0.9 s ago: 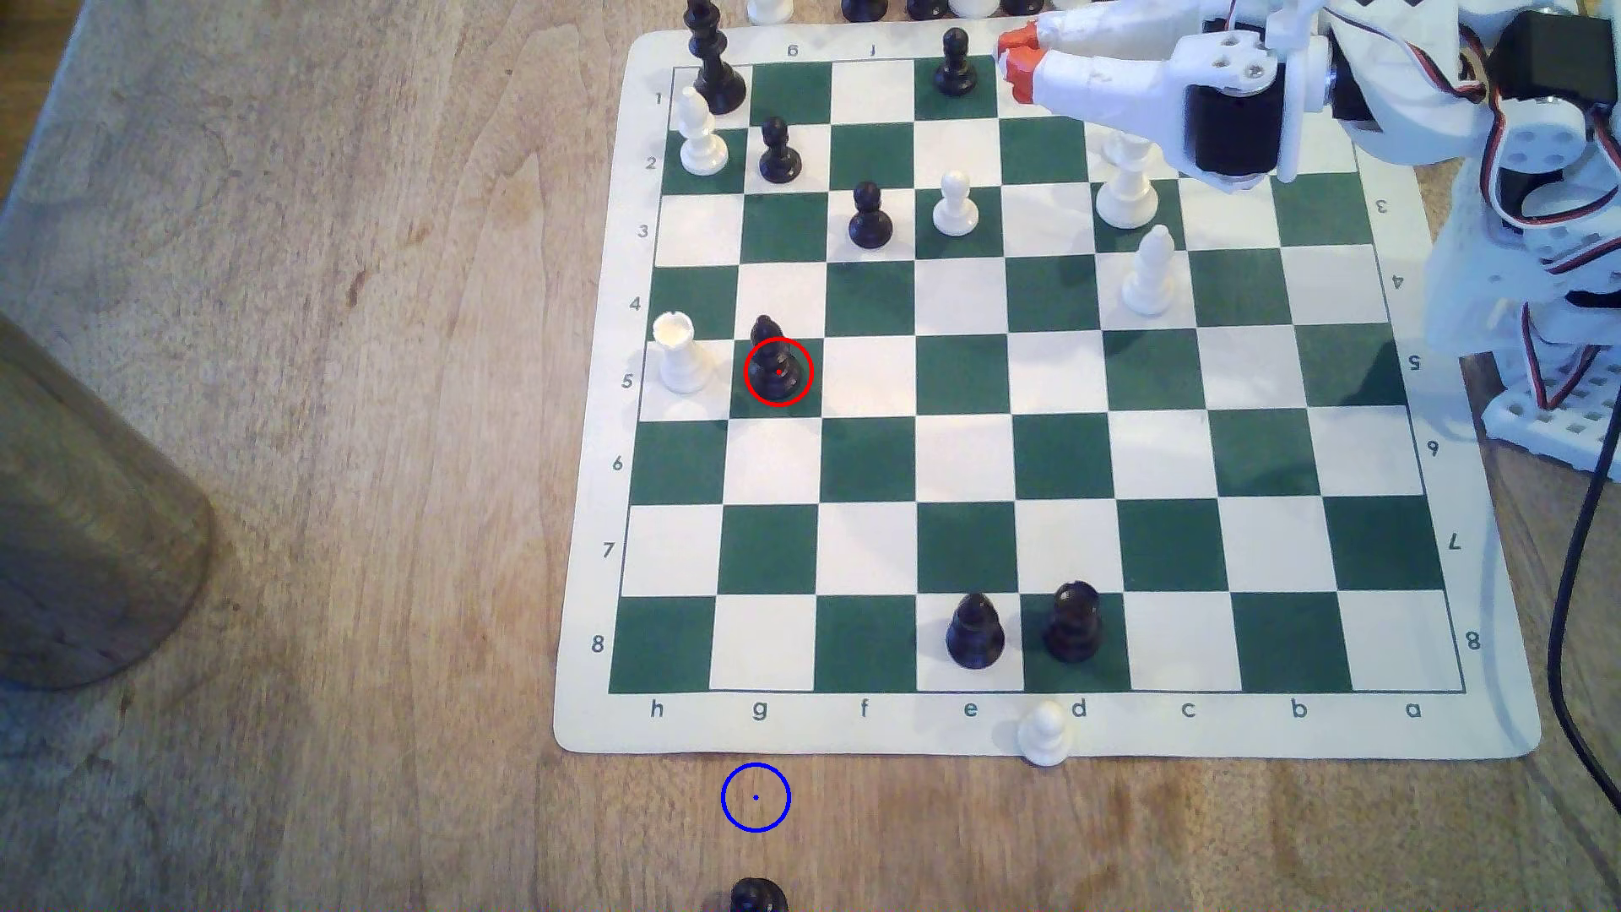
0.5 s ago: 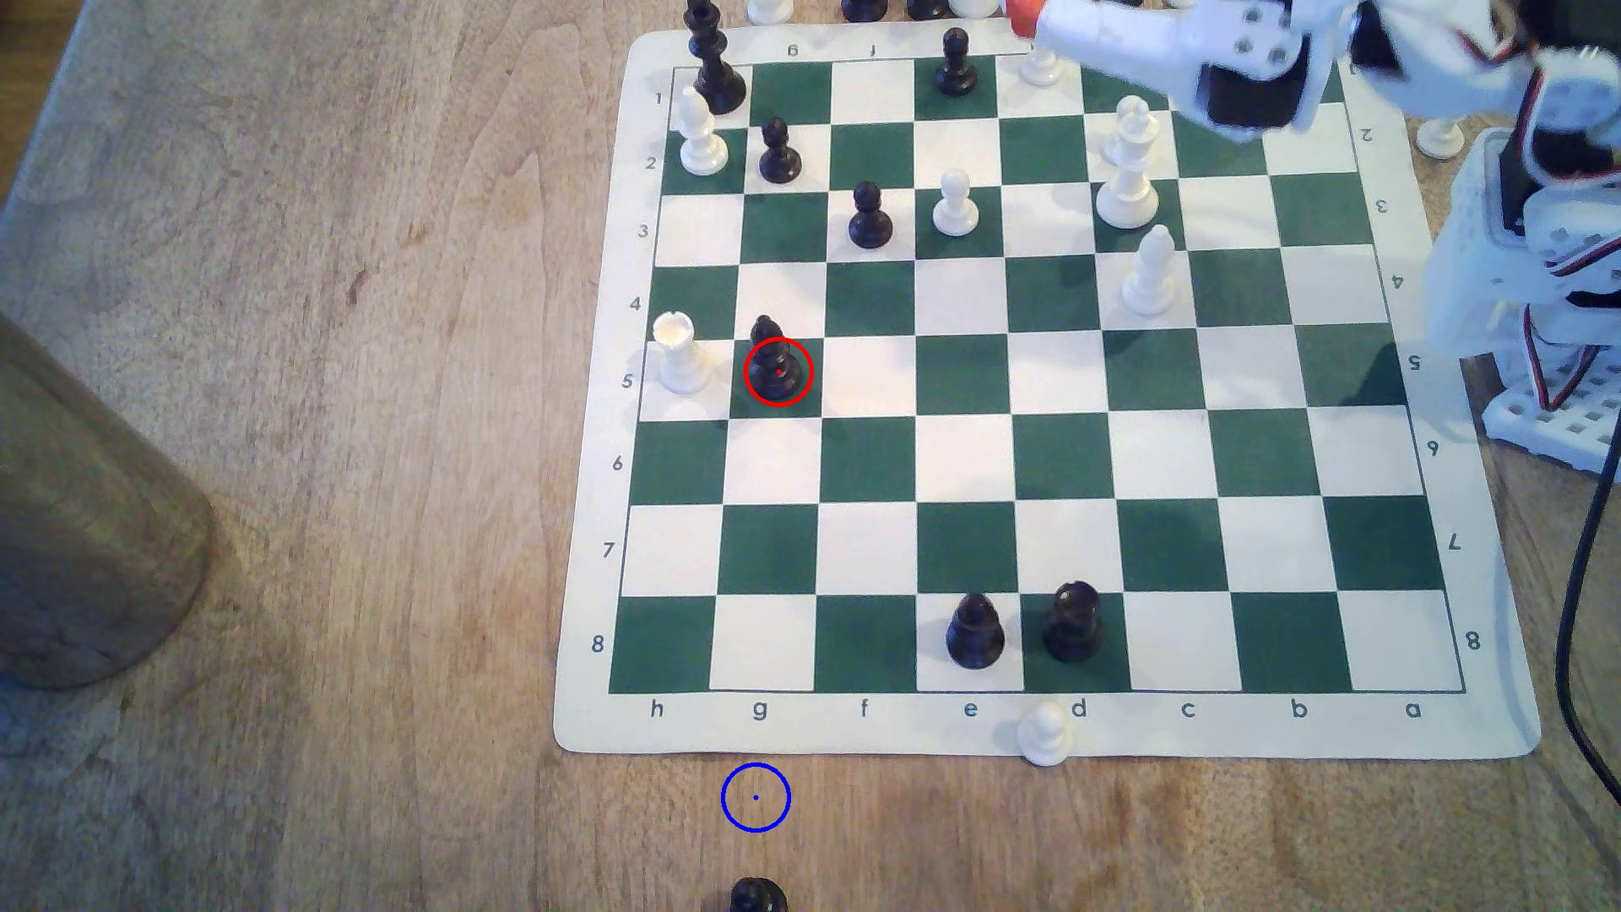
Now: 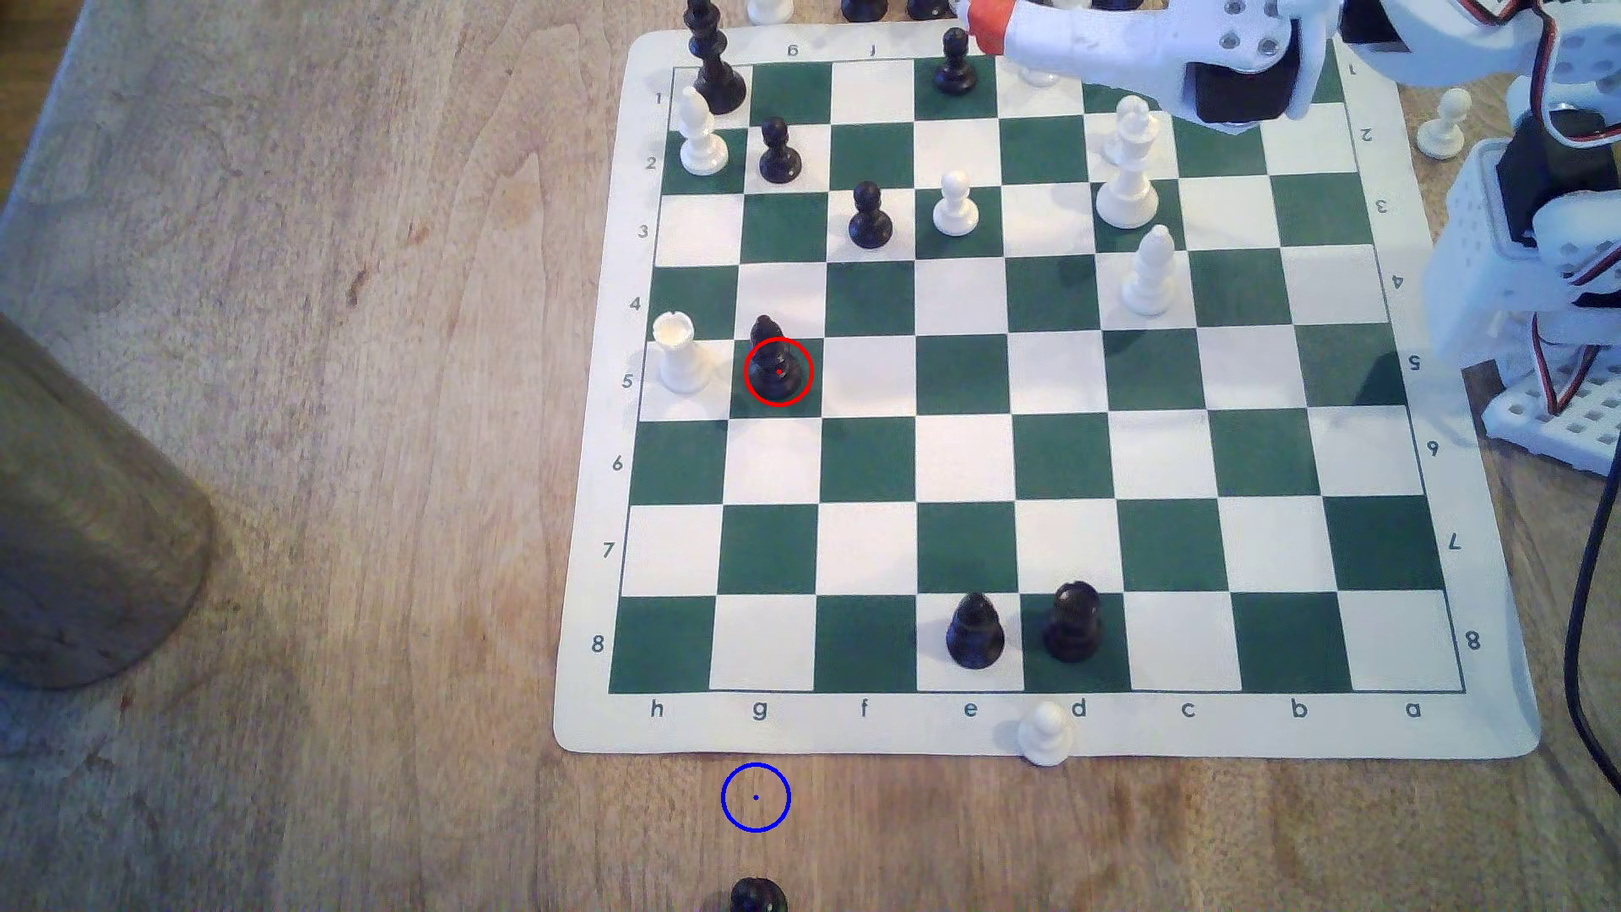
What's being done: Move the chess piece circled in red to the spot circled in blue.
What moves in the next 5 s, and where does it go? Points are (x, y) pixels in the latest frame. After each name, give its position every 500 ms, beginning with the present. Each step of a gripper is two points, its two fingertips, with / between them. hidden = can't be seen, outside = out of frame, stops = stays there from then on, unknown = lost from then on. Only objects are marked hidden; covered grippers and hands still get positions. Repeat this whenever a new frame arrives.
black chess bishop: (773, 360) (773, 360) (773, 360) (773, 360) (773, 360) (773, 360) (774, 360) (775, 360) (783, 356) (798, 351) (805, 354)
gripper: outside (893, 157)/(894, 161) (849, 200)/(848, 230) (836, 244)/(830, 284) (791, 289)/(784, 341) (779, 340)/(775, 381) (758, 319)/(752, 360) (746, 316)/(740, 351) (748, 319)/(746, 332) (747, 326)/(743, 349) (777, 338)/(771, 377)

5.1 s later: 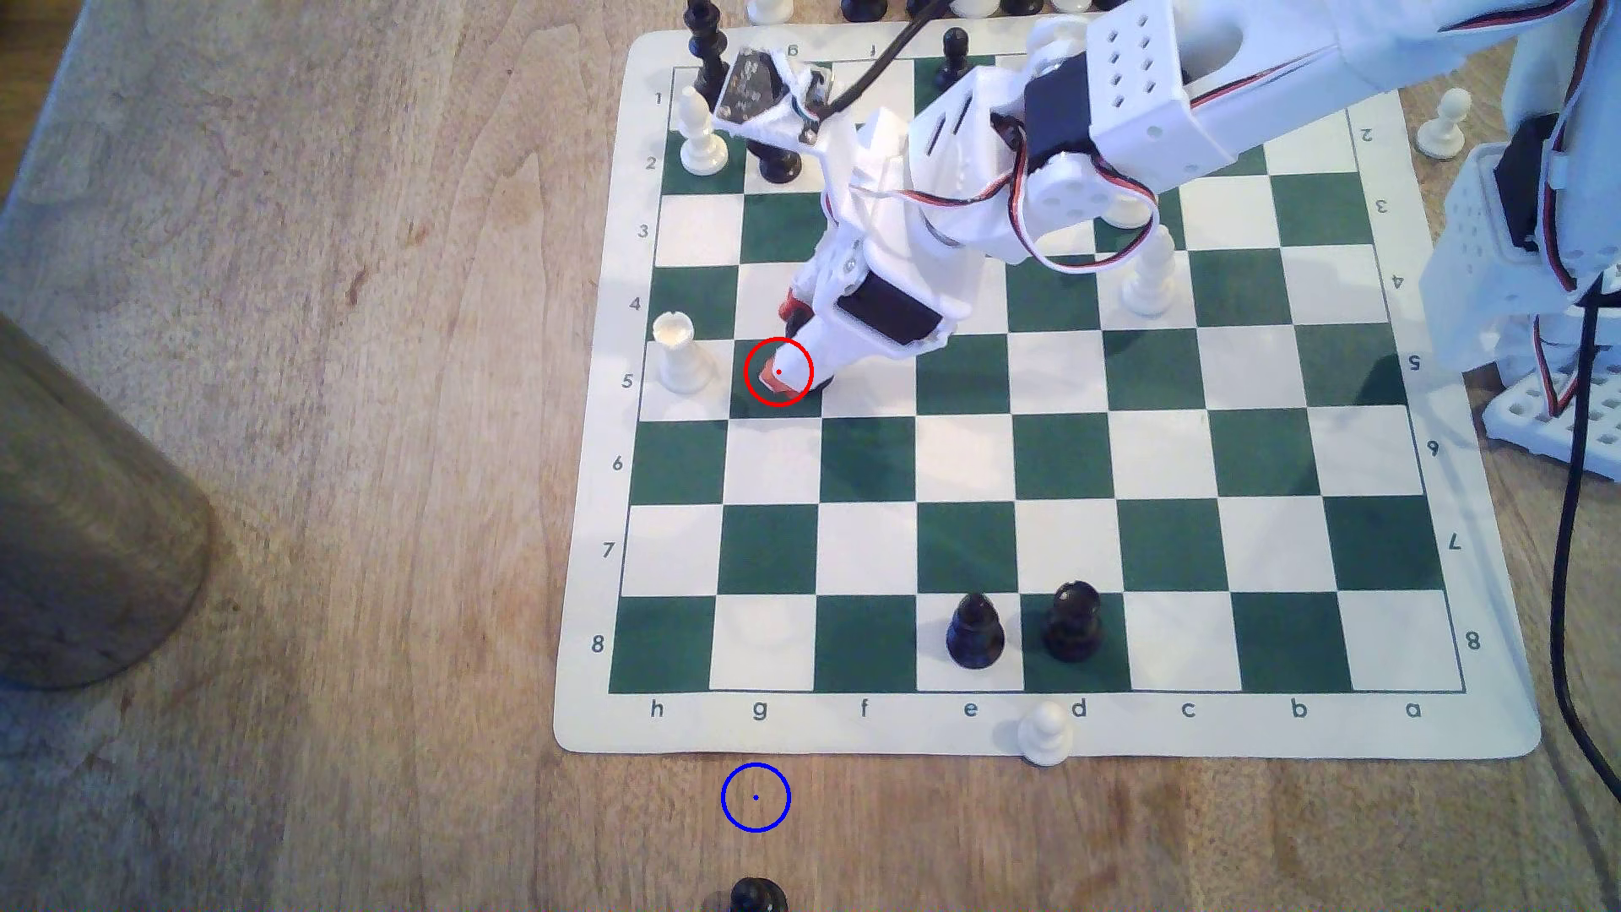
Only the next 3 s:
black chess bishop: (805, 355) (805, 355) (803, 339) (771, 449) (727, 707) (760, 773) (737, 773)
gripper: (774, 333)/(768, 370) (782, 339)/(779, 362) (775, 323)/(772, 342) (727, 447)/(728, 470) (702, 689)/(707, 714) (739, 770)/(745, 794) (715, 761)/(720, 786)

